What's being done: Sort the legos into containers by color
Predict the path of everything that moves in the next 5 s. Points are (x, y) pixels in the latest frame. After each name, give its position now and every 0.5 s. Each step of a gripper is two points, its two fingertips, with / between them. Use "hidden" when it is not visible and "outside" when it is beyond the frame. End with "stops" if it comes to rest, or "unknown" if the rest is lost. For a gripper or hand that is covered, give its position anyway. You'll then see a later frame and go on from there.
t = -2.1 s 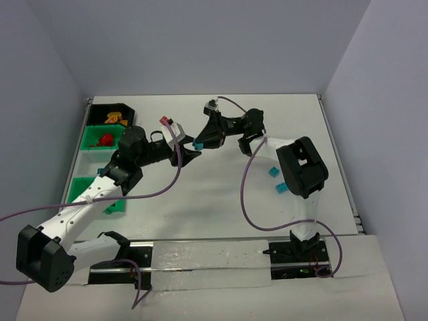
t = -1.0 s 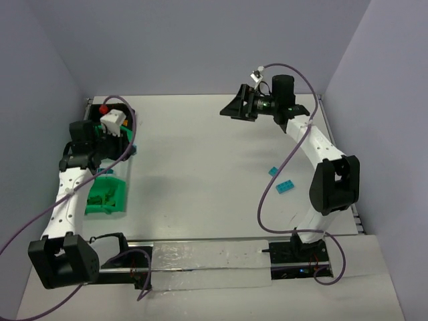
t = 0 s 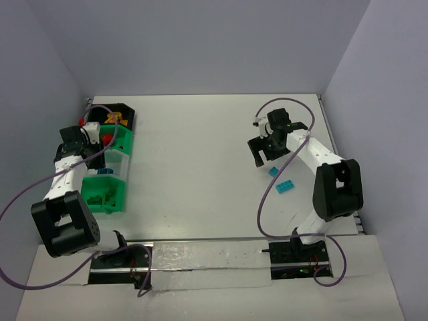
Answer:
small teal lego brick: (274, 172) hidden hidden (227, 143) (202, 156) (195, 169) (193, 172) (193, 174) (190, 183) (143, 168) hidden
robot's left gripper: (94, 164)/(104, 163) (91, 162)/(109, 162) (96, 151)/(113, 152) (138, 137)/(152, 143) (172, 143)/(178, 161) (189, 158)/(187, 179) (195, 162)/(192, 179) (198, 170)/(196, 179) (193, 177)/(191, 184) (144, 165)/(148, 169) (97, 152)/(103, 153)
robot's right gripper: (258, 165)/(275, 158) (270, 175)/(283, 168) (273, 175)/(279, 171) (237, 153)/(242, 151) (201, 160)/(201, 160) (197, 174)/(195, 172) (196, 178)/(194, 177) (195, 180)/(194, 178) (197, 179)/(194, 176) (219, 143)/(228, 138) (239, 154)/(254, 147)

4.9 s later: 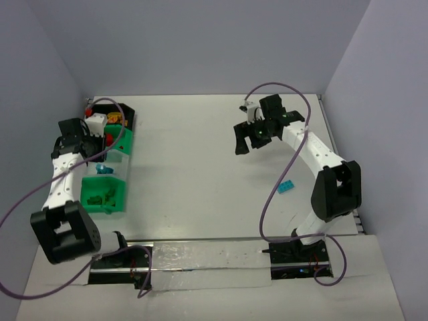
long teal lego brick: (285, 187) (285, 187) (285, 187) (285, 187) (285, 187) (267, 177) (239, 162) (212, 148) (204, 148) (203, 149) (190, 145)
robot's left gripper: (98, 154)/(105, 155) (82, 151)/(89, 151) (76, 156)/(93, 158) (90, 138)/(111, 142) (98, 135)/(121, 140) (102, 135)/(123, 140) (162, 141)/(174, 155) (189, 141)/(197, 163) (198, 141)/(205, 163) (202, 139)/(208, 154) (199, 144)/(203, 152)
robot's right gripper: (236, 153)/(251, 146) (257, 155)/(273, 148) (265, 165)/(281, 156) (275, 188)/(293, 179) (276, 191)/(294, 183) (275, 188)/(289, 183) (220, 146)/(224, 146) (205, 143)/(203, 147) (202, 147)/(200, 152) stops

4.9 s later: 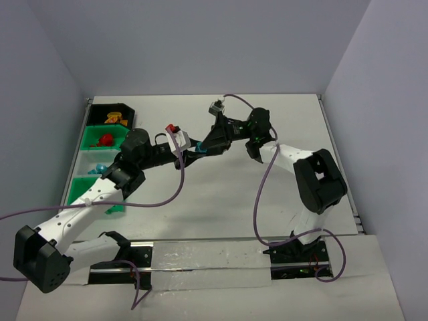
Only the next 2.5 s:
long teal lego brick: (201, 147) (163, 141) hidden hidden hidden (98, 171)
robot's left gripper: (203, 144)/(206, 152) (123, 137)/(131, 139) (88, 149)/(97, 150) (88, 155)/(96, 156) (93, 160)/(101, 161) (88, 160)/(100, 161)
robot's right gripper: (199, 147)/(197, 154) (217, 121)/(222, 126) (219, 138)/(229, 141) (220, 141)/(230, 143) stops

